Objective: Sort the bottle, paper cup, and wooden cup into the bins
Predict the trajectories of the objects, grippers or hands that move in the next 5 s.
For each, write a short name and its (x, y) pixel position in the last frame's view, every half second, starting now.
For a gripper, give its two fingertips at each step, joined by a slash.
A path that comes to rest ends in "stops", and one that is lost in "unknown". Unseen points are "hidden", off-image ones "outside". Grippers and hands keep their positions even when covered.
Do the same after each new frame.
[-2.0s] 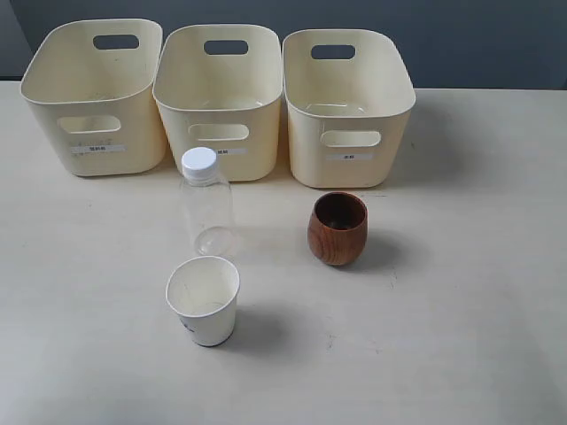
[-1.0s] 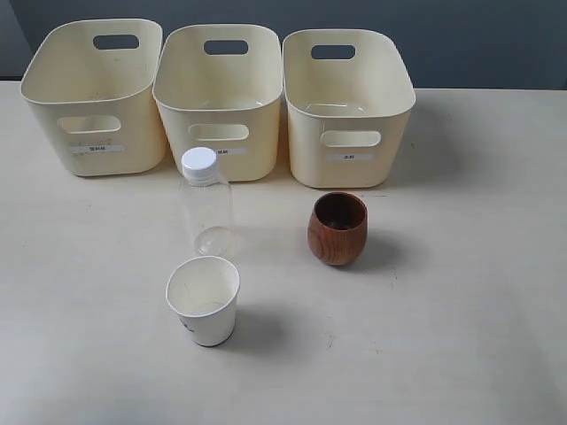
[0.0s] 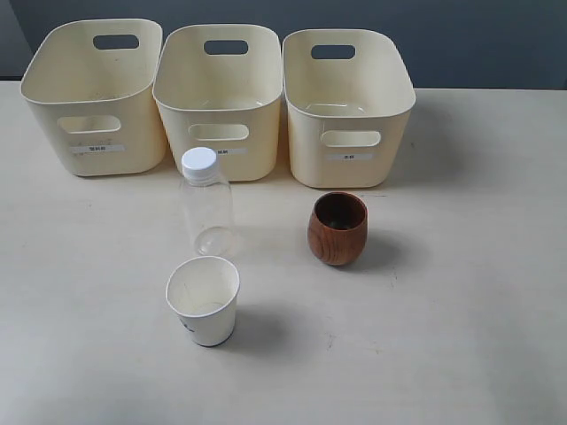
brown wooden cup: (338, 228) (338, 228) (338, 228) (338, 228) (338, 228) (338, 228) (338, 228) (338, 228) (338, 228) (347, 211) (332, 76)
black robot gripper: outside outside outside outside (365, 197)/(369, 184) (346, 218)/(346, 197) (322, 243)/(317, 214) (307, 251)/(304, 216) (310, 255)/(308, 221) (320, 263)/(325, 225) (308, 145)/(316, 106)

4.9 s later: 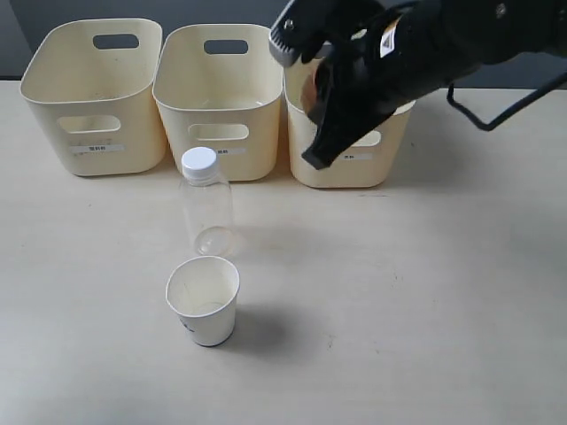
brown wooden cup: (330, 92) (336, 12) (360, 70) (351, 96) (346, 99) (344, 101) (335, 115) (337, 120) (335, 117) (315, 119) (315, 119)
black robot gripper: (311, 164)/(317, 122) (295, 71)/(312, 40) (309, 93)/(325, 69) (298, 117)/(316, 91) (292, 120)/(313, 94) (292, 120)/(313, 93) (293, 120)/(314, 90) (294, 104)/(316, 75) (269, 115)/(284, 83) (159, 254)/(152, 209) (146, 336)/(146, 291)

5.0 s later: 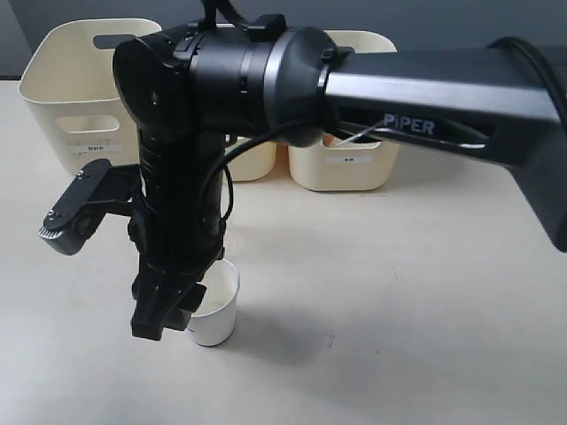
white paper cup: (204, 300) (206, 297) (186, 229) hidden hidden (237, 71) (245, 91) (247, 110) (245, 116) (244, 122) (243, 126)
black robot gripper: (146, 336)/(146, 291) (152, 350)/(159, 308) (146, 287)/(155, 248) (139, 148)/(152, 113) (195, 69)/(213, 44) (192, 104)/(214, 78) (204, 119)/(222, 92) (206, 122)/(226, 89) (190, 135)/(194, 101) (175, 147)/(163, 114) (169, 160)/(147, 129)

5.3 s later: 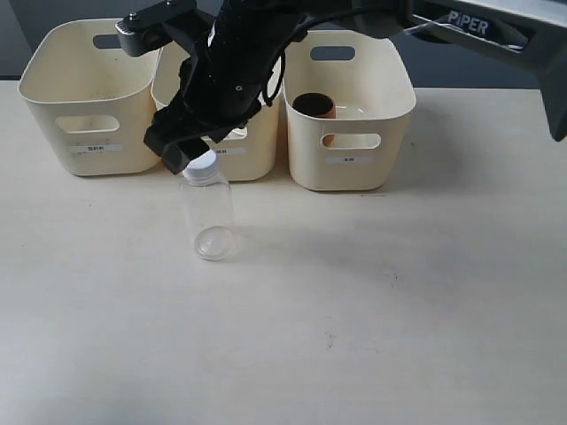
clear plastic bottle with white cap: (207, 205) (204, 202) (180, 185) (99, 80) (94, 48) (123, 90) (123, 91) (124, 89) (131, 78) stops
black robot gripper: (174, 168)/(152, 140) (177, 183)/(155, 160) (163, 169)/(137, 162) (56, 84)/(71, 60) (52, 56)/(68, 30) (81, 99)/(93, 64) (80, 100)/(93, 63) (77, 95)/(89, 54) (66, 49)/(85, 17) (159, 61)/(162, 35) (300, 97)/(283, 73)

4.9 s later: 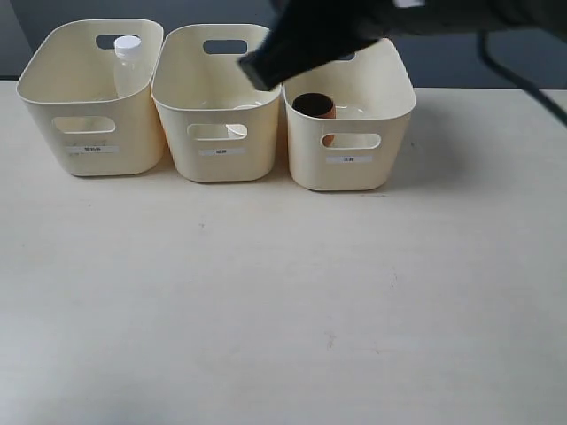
black robot gripper: (261, 86)/(246, 63) (530, 166)/(502, 135) outside outside outside outside outside outside outside outside outside

